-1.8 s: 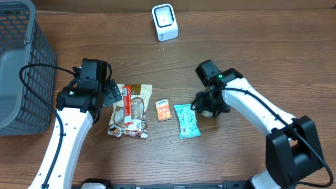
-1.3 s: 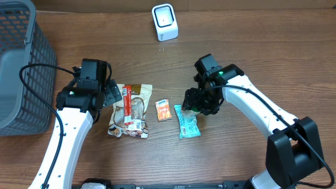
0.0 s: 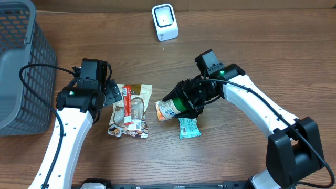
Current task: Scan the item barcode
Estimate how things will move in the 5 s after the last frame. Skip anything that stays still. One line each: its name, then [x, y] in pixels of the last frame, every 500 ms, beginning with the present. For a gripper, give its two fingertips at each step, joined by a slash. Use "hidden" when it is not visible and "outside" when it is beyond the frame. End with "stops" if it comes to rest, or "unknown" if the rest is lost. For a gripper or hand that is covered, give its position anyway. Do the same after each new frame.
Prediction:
white jar with green lid: [172, 108] [171, 107] [170, 107] [169, 107] [168, 107] [169, 106] [172, 104] [176, 102] [180, 101] [190, 99] [200, 98]
robot's right gripper: [165, 102]/[175, 115] [164, 102]/[174, 116] [162, 102]/[172, 118] [161, 102]/[171, 118] [161, 102]/[170, 118] [160, 101]/[169, 117] [162, 99]/[171, 115] [168, 97]/[178, 112] [174, 96]/[184, 110] [187, 96]/[199, 107] [195, 98]/[211, 102]

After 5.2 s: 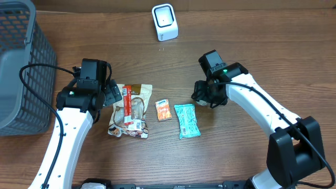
robot's right gripper: [197, 98]/[213, 100] [201, 93]/[217, 93] [202, 101]/[218, 101] [202, 100]/[218, 101] [202, 101]/[218, 101] [199, 103]/[223, 103] [198, 97]/[220, 97] [202, 97]/[217, 98] [200, 98]/[218, 101] [198, 96]/[217, 97] [196, 94]/[216, 93]

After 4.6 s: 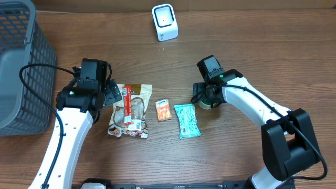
white jar with green lid: [207, 101] [207, 101] [208, 103] [209, 105] [209, 106] [210, 106] [210, 107] [206, 97] [193, 70] [184, 48] hidden
robot's right gripper: [197, 97]/[218, 96] [197, 96]/[216, 95] [200, 100]/[215, 98] [202, 105]/[217, 103] [201, 105]/[219, 104] [201, 105]/[219, 104] [202, 107]/[218, 106] [202, 107]/[218, 106] [191, 74]/[208, 74] [175, 45]/[191, 45] [169, 31]/[185, 30]

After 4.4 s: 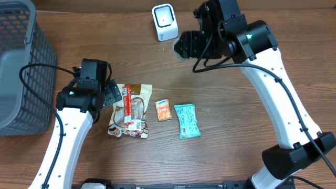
white jar with green lid: [184, 48] hidden hidden hidden hidden hidden [167, 5] [168, 6] [168, 7] hidden hidden
robot's right gripper: [177, 48]/[194, 48] [169, 33]/[185, 32] [165, 10]/[181, 8] [156, 2]/outside [158, 3]/[172, 1] [160, 10]/[173, 10] [162, 6]/[174, 7] [162, 8]/[174, 9] [162, 8]/[175, 10] [190, 12]/[207, 14] [244, 73]/[260, 80]

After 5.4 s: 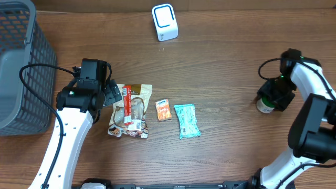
robot's right gripper: [260, 100]/[273, 109] [262, 100]/[281, 115] [269, 84]/[287, 97] [231, 87]/[241, 91] [187, 93]/[193, 94] [170, 102]/[176, 102] [181, 116]/[187, 115] [184, 122]/[191, 120] [185, 123]/[192, 121] [185, 126]/[195, 123] [184, 117]/[193, 114]

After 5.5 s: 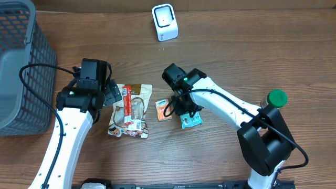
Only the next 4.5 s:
robot's right gripper: [183, 113]/[192, 110] [185, 121]/[193, 119] [185, 122]/[194, 120] [183, 122]/[195, 120] [185, 124]/[198, 121] [186, 124]/[197, 121] [184, 122]/[193, 120] [175, 109]/[188, 106] [174, 99]/[185, 97] [175, 102]/[192, 98]

